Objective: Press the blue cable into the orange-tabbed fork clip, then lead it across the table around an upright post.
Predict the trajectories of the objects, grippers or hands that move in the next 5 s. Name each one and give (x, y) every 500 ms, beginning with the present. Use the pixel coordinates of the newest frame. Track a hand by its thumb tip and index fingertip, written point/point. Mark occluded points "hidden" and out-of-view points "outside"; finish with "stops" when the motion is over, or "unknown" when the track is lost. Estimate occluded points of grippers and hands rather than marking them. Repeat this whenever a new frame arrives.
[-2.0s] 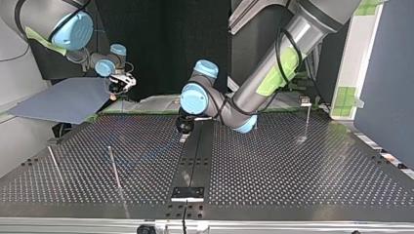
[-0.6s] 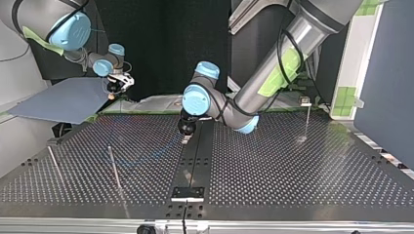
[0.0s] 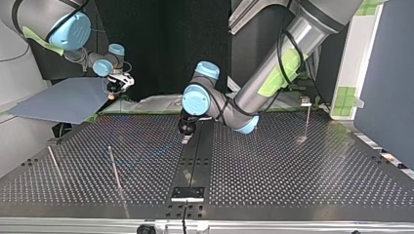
blue cable: (136, 162) (136, 162) (136, 162) (136, 162) (136, 160) (144, 135) (165, 80) (169, 87) stops
human hand: outside outside outside outside (86, 130)/(90, 149) (88, 121)/(91, 135) (49, 85)/(52, 97) outside outside outside outside

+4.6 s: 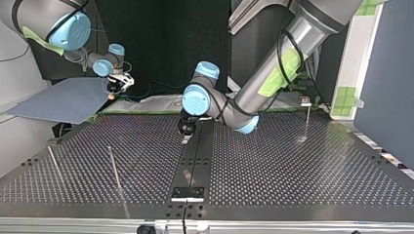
robot's left gripper: (184, 138) (184, 138) (184, 138) (187, 127) (188, 124) (188, 124) (181, 122) (173, 121) (163, 136) (163, 156) (141, 168)
robot's right gripper: (114, 95) (114, 95) (114, 95) (115, 94) (113, 93) (114, 86) (113, 81) (115, 87) (116, 89) stops

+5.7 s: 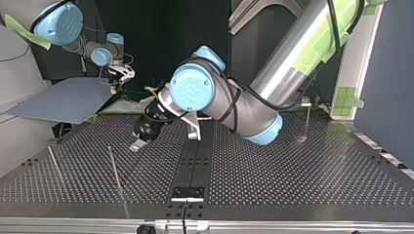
robot's left gripper: (136, 143) (136, 137) (140, 129) (145, 127) (154, 129) (164, 130) (174, 133) (179, 137) (165, 139) (152, 138) (155, 137)

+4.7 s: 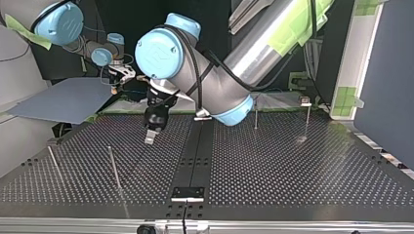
blue cable: (169, 86) (169, 86) (169, 86) (169, 86) (169, 87) (169, 87) (166, 90) (162, 93) (156, 96) (148, 98) (138, 103)
robot's left gripper: (151, 137) (155, 137) (156, 137) (156, 137) (152, 130) (153, 113) (156, 114) (157, 115) (158, 117) (159, 117) (153, 116)
robot's right gripper: (117, 90) (117, 90) (117, 90) (117, 90) (116, 92) (118, 94) (114, 107) (107, 117) (102, 122) (91, 126) (76, 134)

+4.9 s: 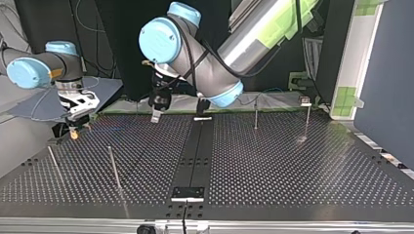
blue cable: (140, 102) (132, 109) (126, 117) (115, 126) (113, 126) (116, 130) (121, 132) (126, 138) (131, 154) (133, 173) (133, 174)
robot's left gripper: (156, 116) (142, 120) (132, 124) (91, 138) (78, 131) (110, 137) (119, 133) (133, 139) (137, 156) (162, 180) (151, 172)
robot's right gripper: (79, 133) (60, 141) (44, 148) (32, 150) (37, 150) (35, 150) (36, 151) (35, 151) (38, 154) (56, 156) (59, 155)

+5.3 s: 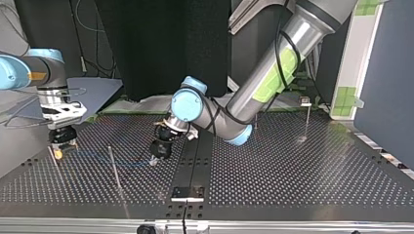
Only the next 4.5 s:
blue cable: (134, 165) (134, 166) (134, 166) (133, 170) (132, 169) (132, 164) (132, 162) (133, 166) (133, 172) (133, 174)
robot's left gripper: (154, 165) (159, 160) (169, 160) (171, 160) (172, 162) (171, 161) (174, 163) stops
robot's right gripper: (65, 152) (84, 142) (97, 130) (105, 119) (110, 110) (111, 103) (112, 99) (111, 98) (113, 92) (115, 89)

